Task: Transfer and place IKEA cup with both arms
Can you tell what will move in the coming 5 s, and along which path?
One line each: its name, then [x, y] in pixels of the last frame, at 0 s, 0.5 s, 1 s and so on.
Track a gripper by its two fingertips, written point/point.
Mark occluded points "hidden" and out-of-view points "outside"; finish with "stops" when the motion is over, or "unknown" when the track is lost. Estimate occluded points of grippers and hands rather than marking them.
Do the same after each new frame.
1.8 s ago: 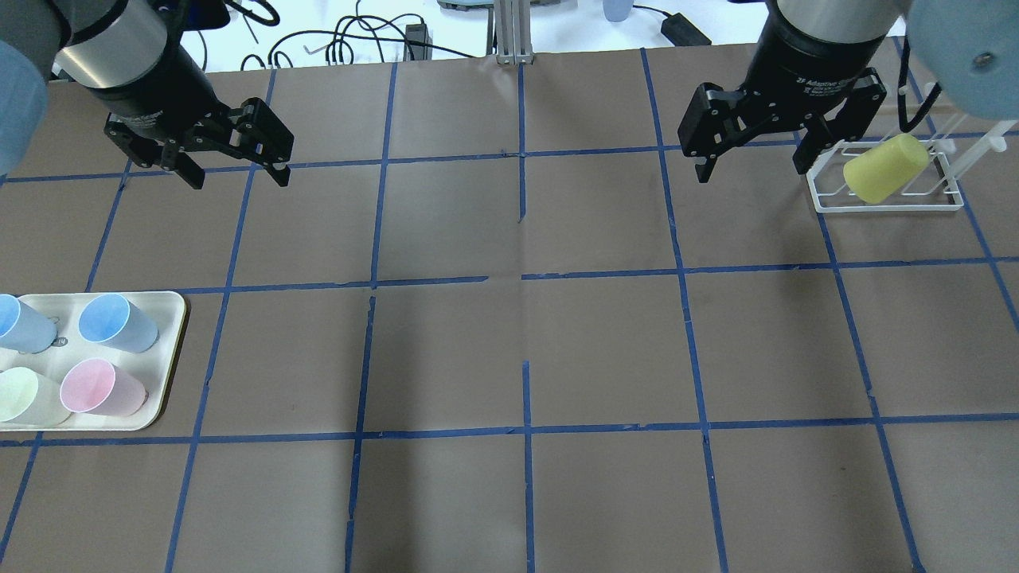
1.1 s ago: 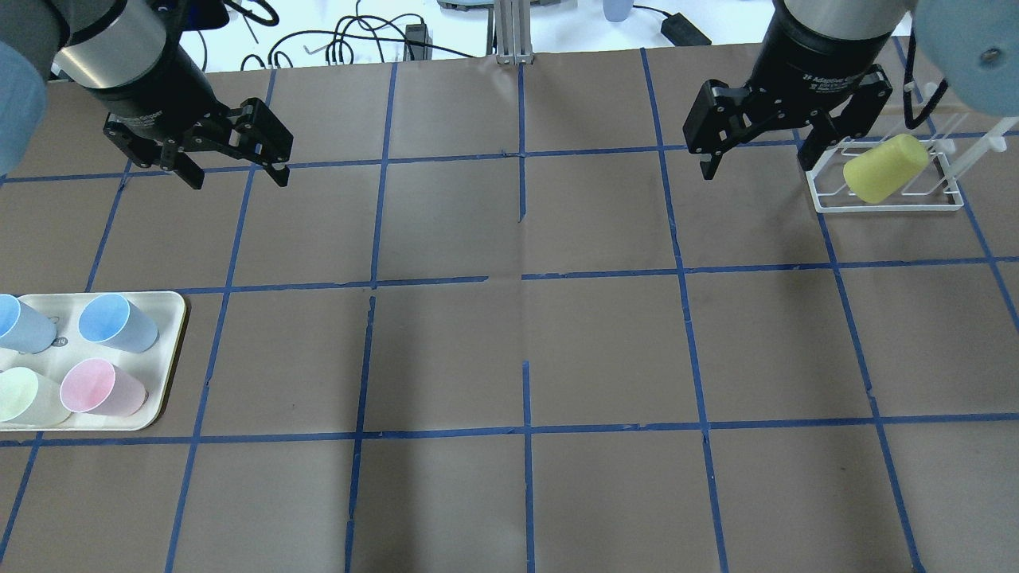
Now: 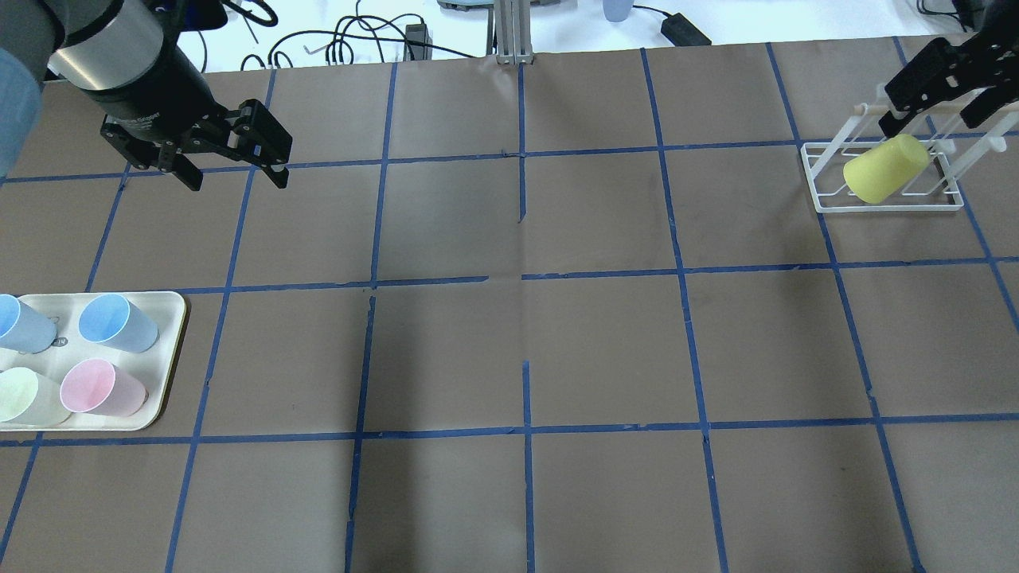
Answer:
yellow cup: [885, 169] [885, 169] [885, 169] [885, 169] [885, 169] [885, 169] [885, 169] [883, 170] [882, 169] [890, 162] [922, 143]
robot's right gripper: [888, 128]/[965, 119] [939, 136]/[1000, 120] [937, 152]/[974, 116] [921, 159]/[946, 117] [910, 167]/[928, 124] [900, 174]/[916, 131] [895, 176]/[911, 134] [891, 177]/[906, 137] [891, 173]/[902, 144] [901, 164]/[913, 134] [936, 146]/[950, 113]

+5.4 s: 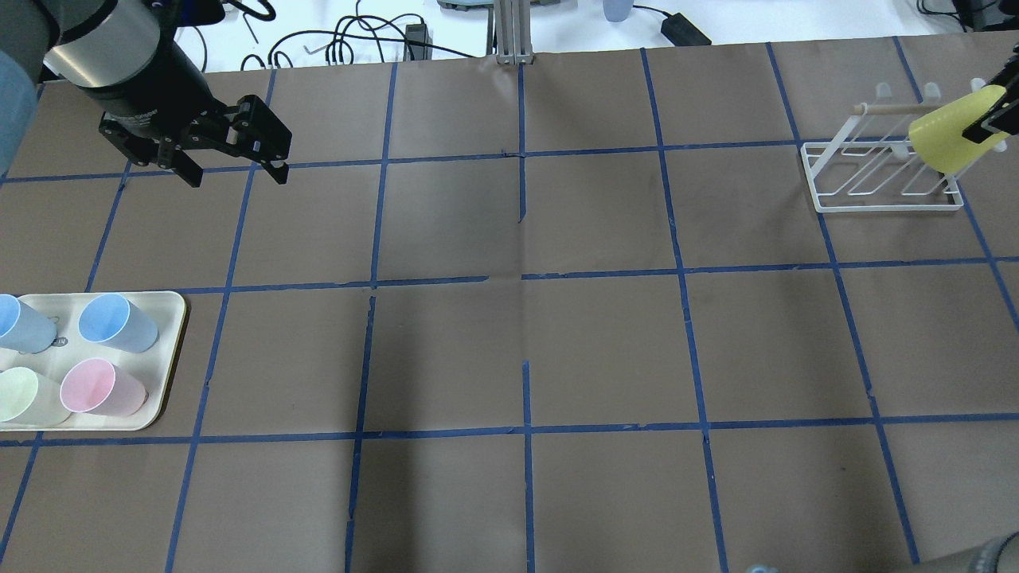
yellow cup: [958, 129] [904, 124] [833, 119] [725, 97] [627, 77] [575, 71] [555, 71] [537, 70] stops
robot's left gripper: [206, 184]/[285, 180] [218, 181]/[293, 173] [215, 186]/[277, 164] [267, 178]/[296, 126] [357, 128]/[351, 53] [412, 124]/[405, 54] [456, 130]/[452, 63] [486, 146]/[481, 76] [505, 141]/[493, 64] [524, 148]/[514, 73] [533, 133]/[528, 83]
robot's right gripper: [973, 133]/[987, 96] [945, 131]/[957, 96] [846, 119]/[852, 93] [742, 95]/[743, 80] [638, 70]/[640, 53] [582, 78]/[585, 56] [560, 78]/[563, 56] [556, 72]/[560, 49] stops

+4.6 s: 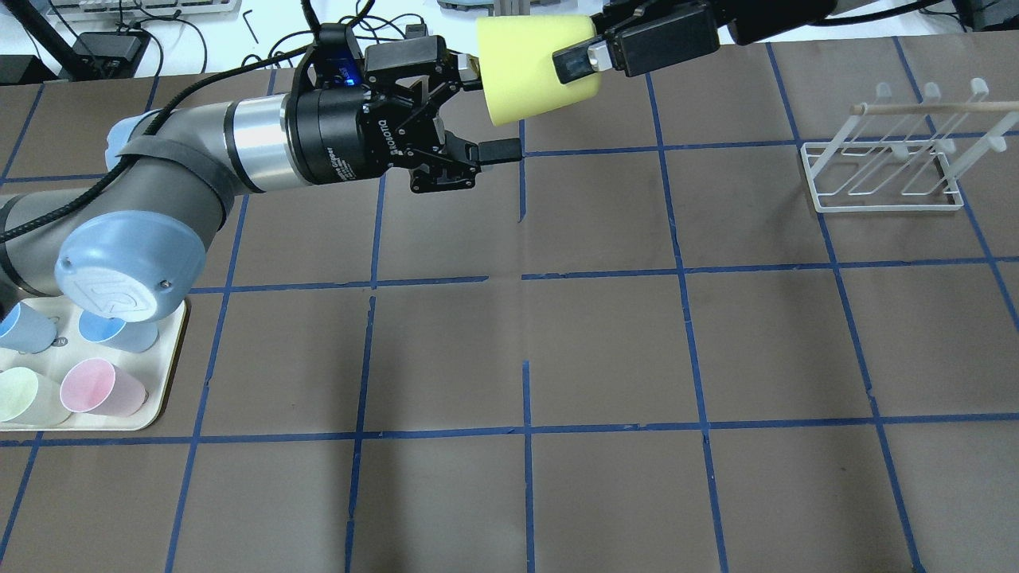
yellow cup: [537, 68] [537, 68] [537, 68] [535, 61] [533, 57] [526, 85] [478, 144] [331, 216] [158, 251] [25, 277] [15, 293]
robot's left gripper: [525, 147]/[516, 74] [533, 132]/[528, 82] [532, 114]/[525, 65] [534, 100]/[531, 73] [534, 90]/[534, 87] [532, 111]/[532, 109] [468, 167]/[469, 166] [320, 230]/[321, 229] [145, 252]/[147, 252] outside outside
robot's right gripper: [556, 70]/[559, 48] [556, 70]/[559, 48] [555, 70]/[559, 48] [555, 69]/[560, 49] [562, 69]/[568, 48] [564, 68]/[570, 46] [566, 76]/[574, 57] [612, 164]/[622, 143] [673, 222]/[695, 202] [721, 223]/[766, 205] [764, 172]/[842, 157]

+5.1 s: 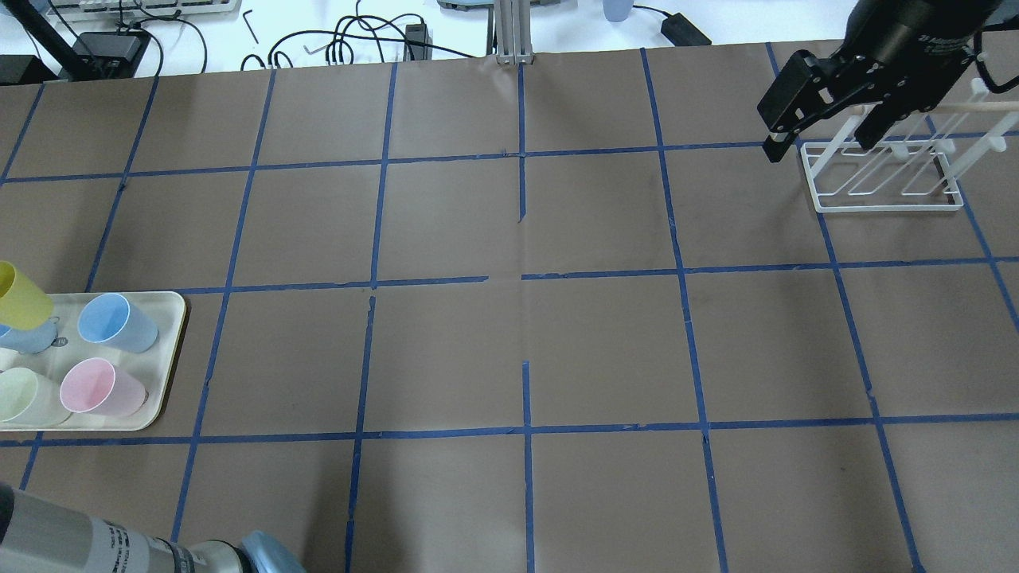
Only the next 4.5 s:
yellow cup: [13, 298] [35, 304] [45, 312] [51, 318] [61, 326] stops
robot's left gripper: outside [21, 303]/[22, 303] [35, 311]/[36, 312] [40, 317]/[41, 317] [46, 323]/[52, 326] [14, 304]/[41, 316] outside/[28, 284] [59, 202]/[107, 213] [178, 181]/[248, 182] [235, 205]/[316, 198]
robot's right gripper: [773, 156]/[857, 144] [752, 161]/[837, 162] [722, 182]/[809, 180] [723, 151]/[811, 147] [726, 136]/[813, 132] stops

